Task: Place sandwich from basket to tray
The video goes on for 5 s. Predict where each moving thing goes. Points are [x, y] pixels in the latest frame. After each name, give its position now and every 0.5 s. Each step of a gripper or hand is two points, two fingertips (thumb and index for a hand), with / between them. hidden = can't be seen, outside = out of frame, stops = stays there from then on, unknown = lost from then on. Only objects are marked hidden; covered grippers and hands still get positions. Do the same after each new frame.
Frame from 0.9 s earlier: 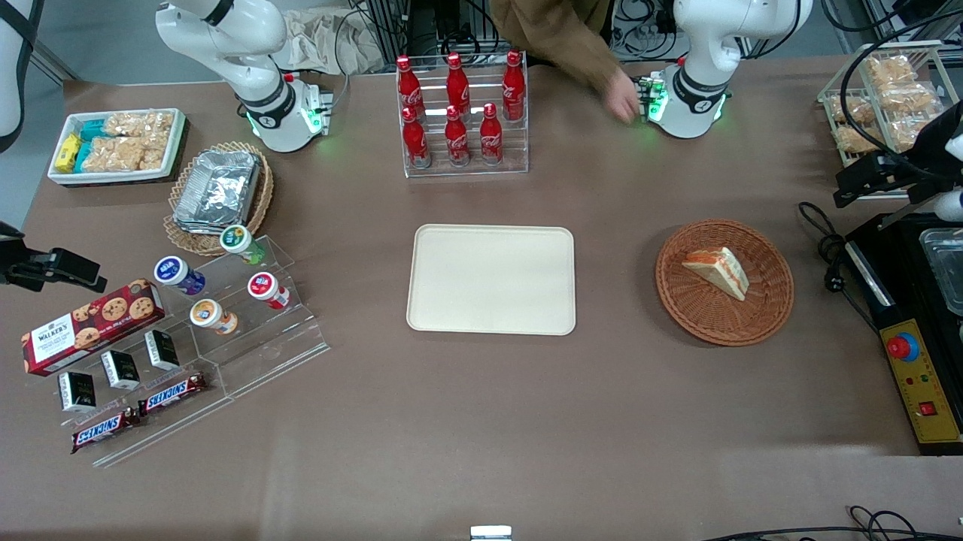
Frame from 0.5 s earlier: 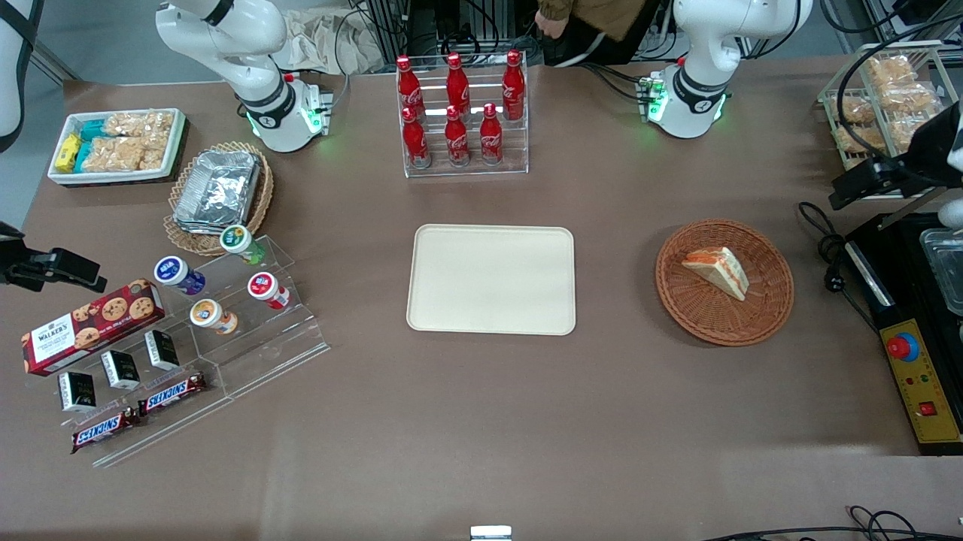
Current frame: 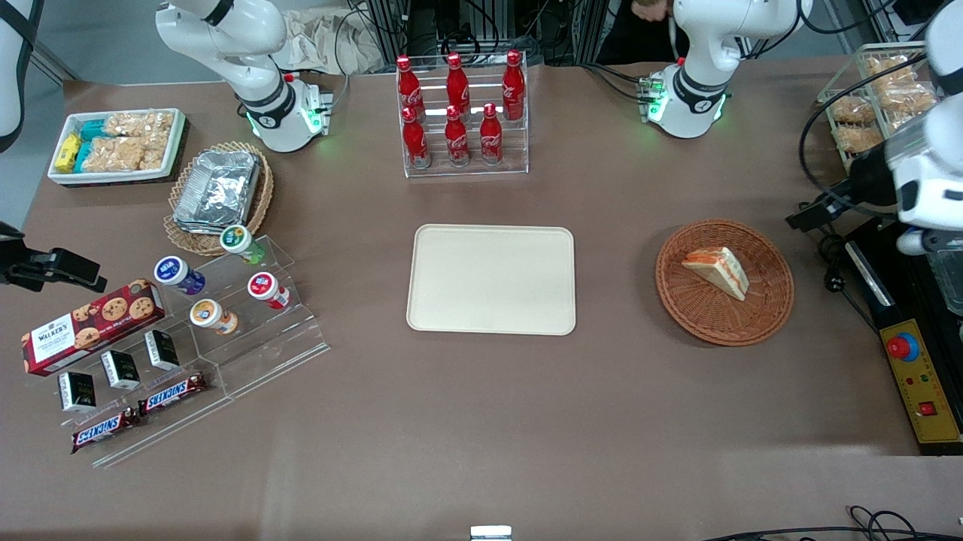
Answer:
wrapped triangular sandwich: [719, 270] [719, 270] [719, 270] [719, 270] [723, 271] [751, 260] [748, 238] [681, 241] [591, 256] [569, 266] [557, 275]
human hand: [662, 15]/[653, 20] outside outside outside outside outside outside outside [640, 35]/[644, 44] [600, 37]/[605, 46] [555, 39]/[560, 49]
gripper: [791, 226]/[832, 195] [735, 254]/[762, 220] [721, 264]/[742, 232] [710, 274]/[728, 245] [719, 274]/[726, 260] [745, 264]/[750, 256] [763, 228]/[772, 220] [638, 212]/[649, 209] [570, 234]/[580, 234] [554, 248]/[563, 249] [549, 257]/[557, 258]

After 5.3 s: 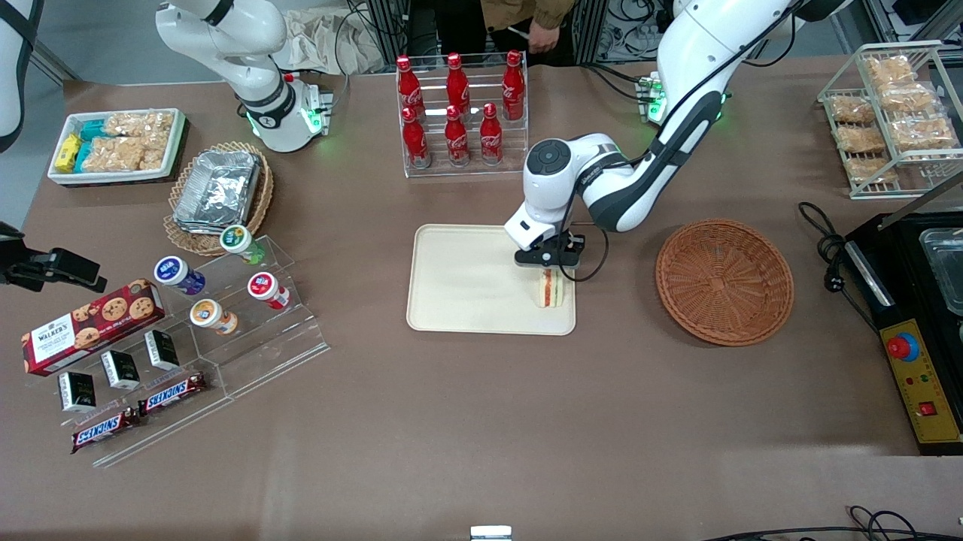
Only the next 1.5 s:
human hand: [531, 41]/[536, 51] outside [422, 25]/[419, 37] [475, 10]/[470, 17]
gripper: [541, 260]/[563, 261] [536, 268]/[577, 266] [579, 257]/[627, 241] [702, 207]/[761, 193]

